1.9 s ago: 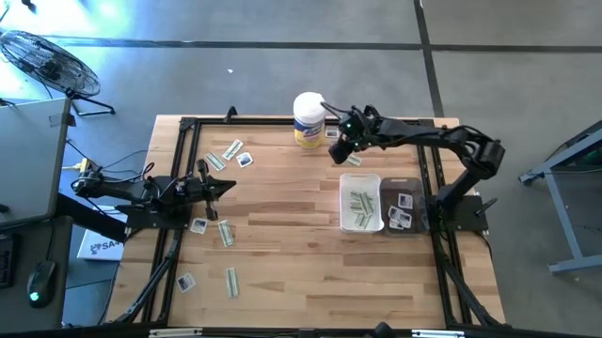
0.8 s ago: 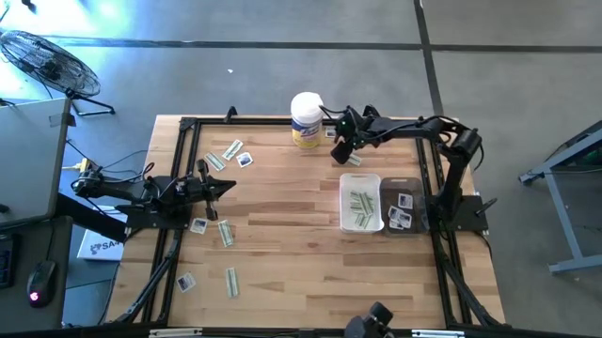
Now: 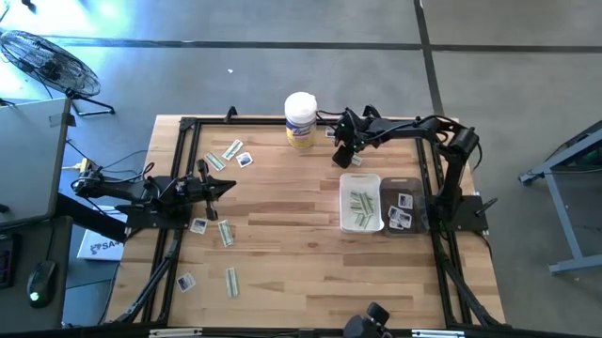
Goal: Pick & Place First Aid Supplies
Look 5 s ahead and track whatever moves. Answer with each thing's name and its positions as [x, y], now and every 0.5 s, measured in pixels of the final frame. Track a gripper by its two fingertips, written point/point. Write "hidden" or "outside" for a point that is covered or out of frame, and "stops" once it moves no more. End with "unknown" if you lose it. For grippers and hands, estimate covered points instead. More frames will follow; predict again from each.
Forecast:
wrapped adhesive bandage: [352, 159] [351, 157] [351, 156] [356, 151] [362, 178] hidden hidden [356, 207] stops
robot's right gripper: [341, 153]/[345, 147] [342, 151]/[344, 148] [342, 149]/[343, 149] [344, 143]/[344, 143] [346, 169]/[346, 169] [351, 189]/[351, 189] [351, 195]/[354, 192] [360, 149]/[369, 143] [362, 137]/[370, 133] stops

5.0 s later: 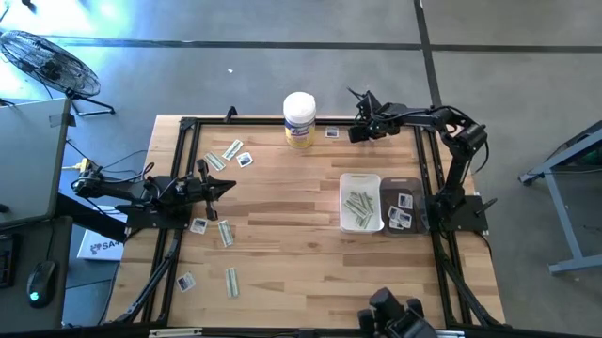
square alcohol wipe packet: [374, 134] [374, 134] [379, 141] hidden hidden hidden [390, 203] stops
robot's right gripper: [364, 139]/[370, 138] [368, 140]/[369, 140] [372, 142]/[372, 142] [377, 158]/[377, 158] [395, 192]/[395, 192] [393, 197]/[395, 196] [373, 175]/[379, 172] [345, 150]/[350, 145] [339, 142]/[344, 139] [330, 136]/[334, 132] [330, 137]/[333, 132]

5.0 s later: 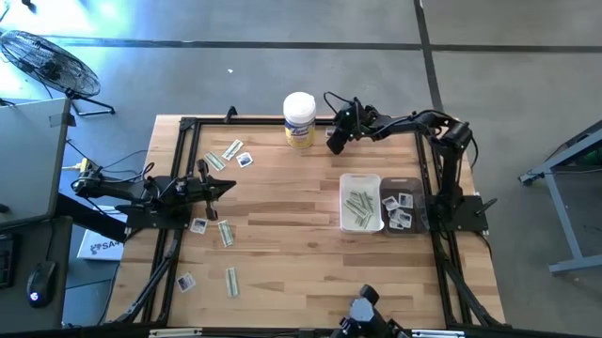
robot's right gripper: [330, 137]/[334, 133] [334, 140]/[337, 135] [345, 149]/[348, 144] [326, 137]/[329, 132] [337, 146]/[340, 141] [335, 145]/[338, 140] [337, 150]/[340, 146] [338, 147]/[338, 147] [357, 153]/[357, 153] [393, 193]/[393, 192] [398, 203]/[399, 202]

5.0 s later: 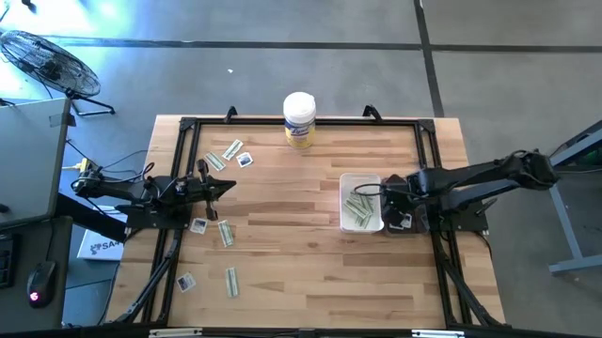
robot's left gripper: [236, 183]/[236, 183] [236, 183]/[236, 183] [236, 183]/[236, 183] [236, 183]/[236, 183] [233, 179]/[233, 179] [243, 182]/[243, 182] [254, 165]/[260, 170] [257, 159]/[264, 162] [251, 157]/[258, 159] stops
robot's right gripper: [398, 203]/[399, 202] [372, 185]/[375, 181] [333, 170]/[335, 164] [319, 213]/[319, 206] [318, 227]/[317, 220] [319, 229]/[318, 222] [322, 236]/[320, 228] stops

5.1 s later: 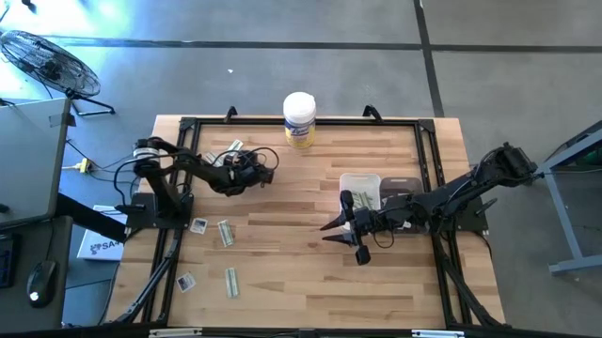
square alcohol wipe packet: hidden hidden hidden hidden hidden hidden [281, 173] [294, 198] [295, 217] [303, 216] [312, 212]
robot's left gripper: [256, 161]/[256, 161] [268, 166]/[268, 166] [262, 164]/[264, 165] [260, 162]/[265, 164] [260, 164]/[261, 164] [269, 166]/[269, 166] [281, 175]/[281, 175] [294, 202]/[294, 202] [291, 221]/[291, 221] stops
robot's right gripper: [322, 239]/[320, 231] [322, 239]/[320, 231] [322, 238]/[320, 231] [322, 237]/[320, 230] [322, 237]/[320, 230] [321, 236]/[320, 229] [321, 233]/[320, 225] [307, 229]/[308, 217] [300, 225]/[301, 213] [296, 225]/[297, 223] [300, 219]/[300, 219]

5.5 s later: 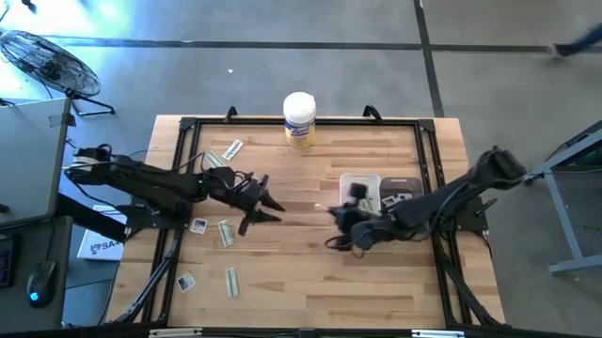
square alcohol wipe packet: [321, 207] hidden hidden hidden hidden [402, 215] hidden hidden hidden hidden hidden
robot's left gripper: [285, 210]/[282, 218] [283, 192]/[283, 201] [282, 193]/[282, 202] [282, 194]/[282, 202] [281, 194]/[281, 203] [281, 195]/[281, 203] [246, 170]/[251, 176] [229, 157]/[237, 159] [229, 155]/[236, 156] [231, 156]/[237, 157] [236, 157]/[237, 157]
robot's right gripper: [326, 209]/[326, 209] [391, 183]/[391, 183] [405, 193]/[405, 193] [406, 198]/[406, 198] [412, 198]/[413, 197] [404, 197]/[409, 193] [360, 201]/[364, 198] [314, 227]/[315, 223] [311, 216]/[313, 212] stops

